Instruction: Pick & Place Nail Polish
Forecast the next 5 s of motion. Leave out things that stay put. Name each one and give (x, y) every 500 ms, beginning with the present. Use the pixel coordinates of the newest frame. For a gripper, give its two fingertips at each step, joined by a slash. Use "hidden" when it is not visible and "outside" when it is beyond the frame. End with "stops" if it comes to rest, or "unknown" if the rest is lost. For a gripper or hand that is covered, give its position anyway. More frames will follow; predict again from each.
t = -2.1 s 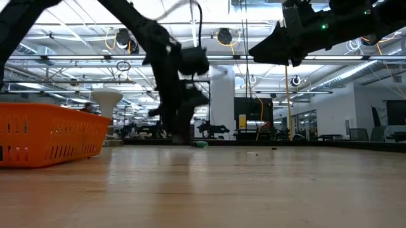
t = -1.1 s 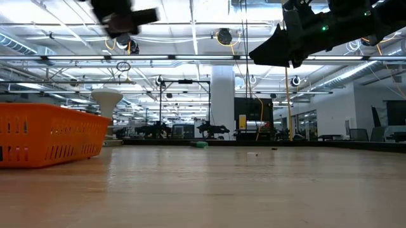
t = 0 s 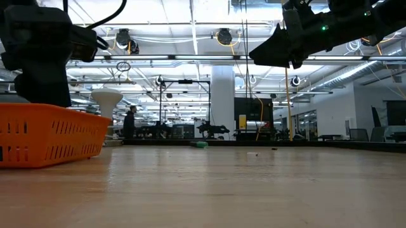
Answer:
green nail polish bottle: (199, 144) (199, 144) (199, 144) (199, 144) (199, 144) (200, 139) (202, 132) (198, 118) (176, 80) (167, 65) (162, 51)
robot's left gripper: (64, 122)/(68, 109) (88, 118)/(93, 104) (170, 78)/(179, 65) (168, 42)/(174, 28) (153, 56)/(159, 46) (152, 58)/(158, 50) (149, 62)/(155, 54) (147, 65)/(153, 57) (148, 81)/(159, 70) (167, 68)/(174, 52) (172, 59)/(178, 42)
robot's right gripper: (249, 56)/(253, 61) (249, 57)/(253, 62) (249, 58)/(253, 64) (211, 104)/(218, 105) (199, 138)/(205, 138) (205, 146)/(209, 148) (211, 148)/(212, 147) (207, 125)/(208, 125) (186, 84)/(187, 84) (183, 72)/(183, 73) (174, 57)/(175, 58)

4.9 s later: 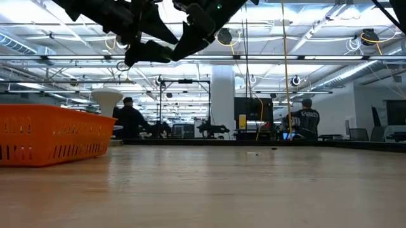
green nail polish bottle: (162, 51) (160, 52) (150, 50) (114, 53) (60, 93) (55, 95) hidden hidden hidden hidden hidden
robot's left gripper: (171, 61)/(178, 44) (174, 52)/(175, 49) (162, 51)/(163, 48) (136, 45)/(136, 41) (65, 107)/(65, 102) (72, 103)/(70, 90) (72, 100)/(69, 87) (81, 103)/(77, 78) (96, 50)/(69, 20) (90, 16)/outside (91, 38)/(73, 20)
robot's right gripper: (175, 58)/(175, 59) (174, 57)/(175, 58) (199, 48)/(200, 52) (229, 12)/(229, 18) (254, 1)/(252, 9) (259, 4)/(257, 11) (260, 7)/(258, 14) (263, 8)/(260, 15) (281, 18)/(279, 24) (295, 38)/(293, 44) (304, 37)/(302, 43)

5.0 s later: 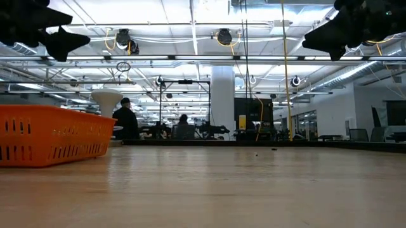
robot's left gripper: (91, 38)/(73, 20) (94, 33)/(74, 12) (93, 43)/(72, 23) (93, 44)/(72, 24) (93, 44)/(72, 23) (93, 45)/(72, 24) (93, 46)/(72, 25) (93, 48)/(72, 29) (89, 41)/(63, 21) (89, 43)/(63, 26) (89, 43)/(63, 26)
robot's right gripper: (304, 37)/(302, 43) (308, 38)/(306, 44) (310, 38)/(307, 43) (313, 50)/(310, 55) (315, 53)/(311, 58) (316, 60)/(312, 65) (315, 76)/(312, 79) (314, 78)/(311, 81) (315, 64)/(312, 68) stops

